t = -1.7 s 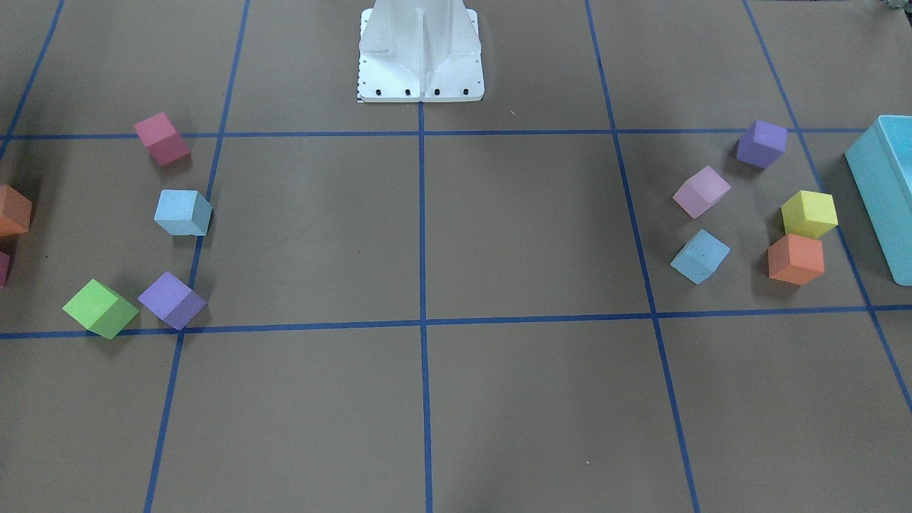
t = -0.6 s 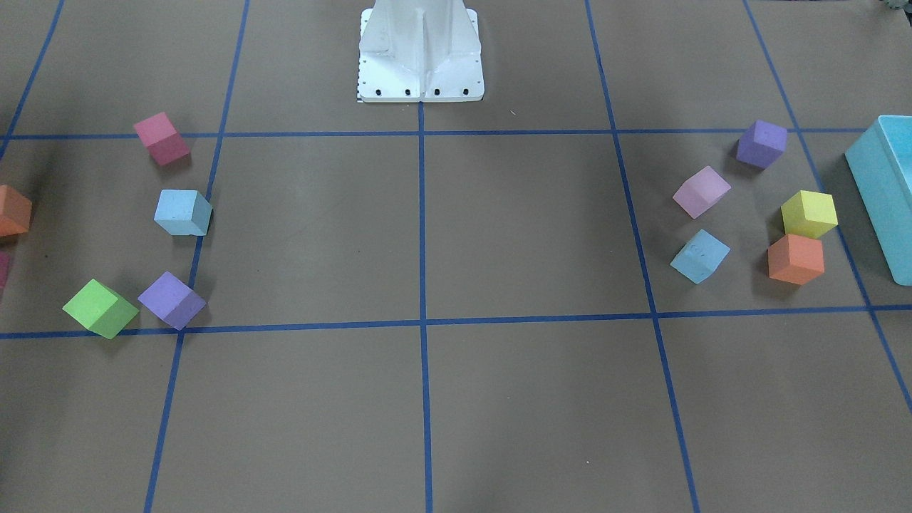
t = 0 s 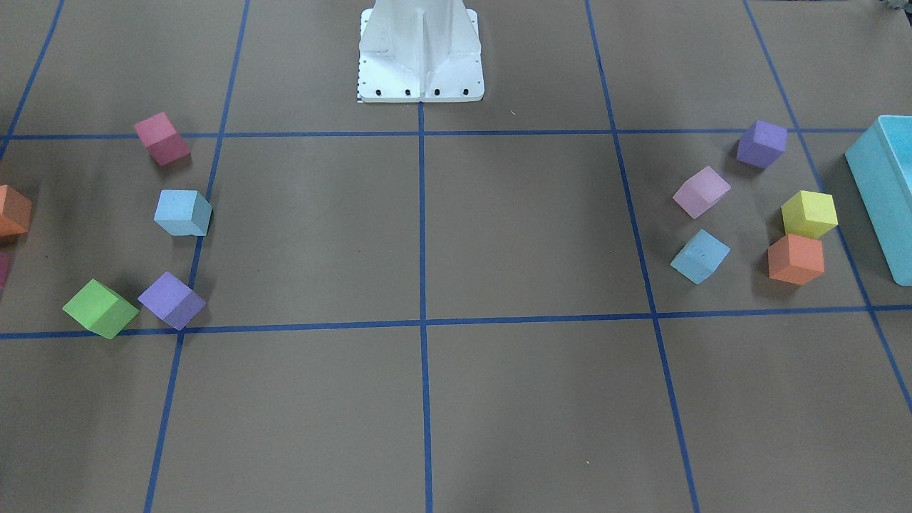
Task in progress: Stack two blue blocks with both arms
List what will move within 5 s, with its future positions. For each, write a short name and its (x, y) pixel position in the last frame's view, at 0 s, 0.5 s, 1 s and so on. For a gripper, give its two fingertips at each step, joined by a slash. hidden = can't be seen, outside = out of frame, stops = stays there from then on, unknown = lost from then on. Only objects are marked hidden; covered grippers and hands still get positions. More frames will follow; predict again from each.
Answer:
robot's right gripper: outside (88, 237)/(26, 243) (136, 227)/(75, 234) (162, 217)/(105, 223) (183, 210)/(129, 215) (199, 208)/(147, 212) (199, 211)/(147, 214) (204, 217)/(152, 220) (206, 218)/(154, 221) (206, 217)/(156, 219) (210, 215)/(164, 218)

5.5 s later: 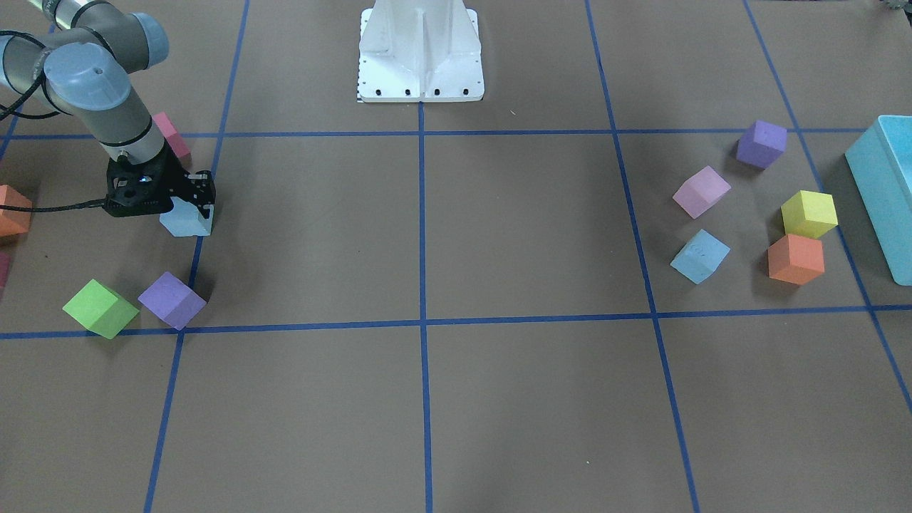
light blue block: (187, 214) (189, 211) (250, 209) (318, 206) (357, 210) (384, 216) (410, 223) (419, 225) stops
robot's right gripper: (206, 216)/(173, 219) (209, 213)/(176, 216) (266, 213)/(230, 215) (337, 204)/(301, 206) (393, 216)/(359, 218) (426, 233)/(393, 236) (432, 230)/(400, 235) (434, 229)/(402, 232) (447, 225)/(398, 230) (446, 224)/(395, 232) (380, 227)/(324, 233)

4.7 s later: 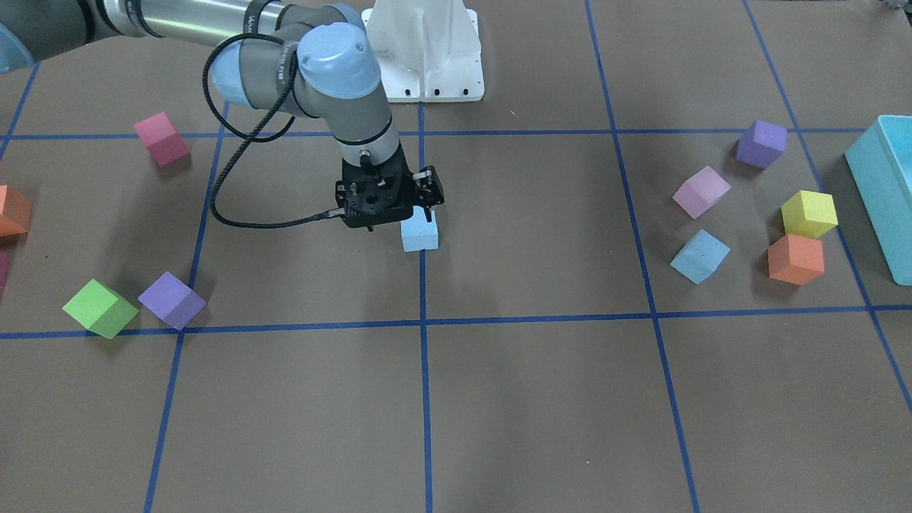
robot's left gripper: outside outside/(898, 196) (862, 215)/(813, 221) (793, 250)/(737, 247) (758, 275)/(704, 252) (731, 272)/(683, 246) (732, 269)/(684, 245) (732, 272)/(685, 247) (729, 271)/(683, 246) (723, 269)/(677, 246) (716, 267)/(674, 247)
robot's right gripper: (428, 223)/(375, 231) (339, 224)/(280, 230) (216, 217)/(148, 227) (148, 218)/(75, 230) (113, 218)/(39, 230) (107, 219)/(33, 231) (107, 219)/(34, 231) (109, 220)/(36, 232) stops

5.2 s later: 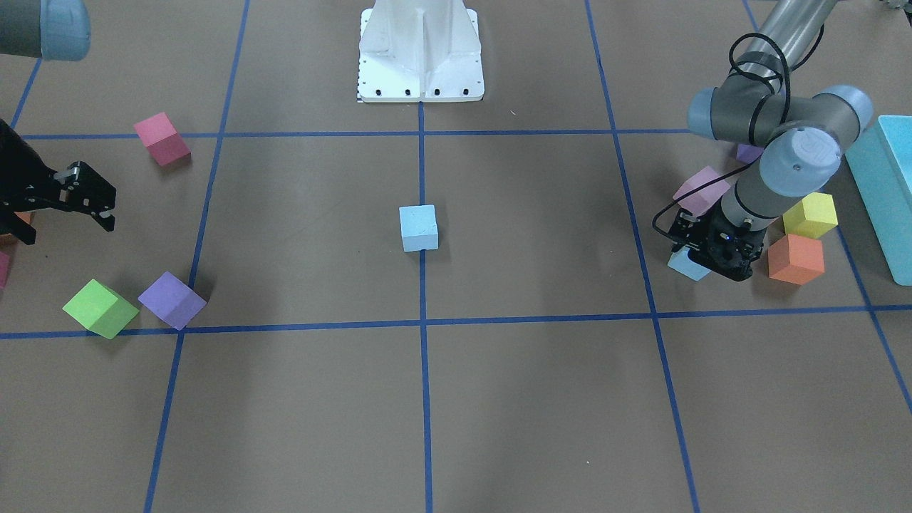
light blue block: (695, 255) (683, 248) (671, 241) (641, 236) (584, 232) (513, 226) (470, 222) (437, 219) (424, 219) stops
robot's left gripper: (713, 266)/(675, 249) (701, 262)/(673, 247) (691, 255)/(663, 241) (656, 239)/(624, 230) (600, 226)/(565, 225) (528, 218)/(494, 221) (479, 225)/(445, 231) (453, 216)/(419, 221) (444, 218)/(410, 222) stops

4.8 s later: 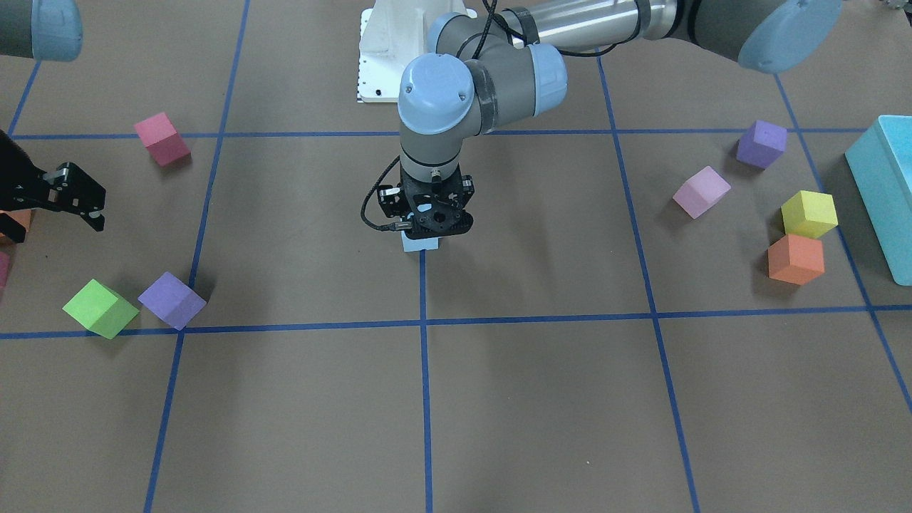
robot's left gripper: (441, 216)/(407, 219) (441, 218)/(405, 221) (448, 220)/(401, 224) (448, 214)/(396, 218) (464, 210)/(411, 209) (558, 215)/(501, 206) (708, 221)/(641, 205) (860, 224)/(787, 205) outside/(874, 201) outside/(908, 206) outside
robot's right gripper: (99, 226)/(26, 236) (99, 226)/(26, 236) (99, 226)/(26, 236) (99, 226)/(26, 236) (99, 227)/(26, 237) (98, 230)/(23, 239) (74, 247)/outside (21, 255)/outside outside outside outside

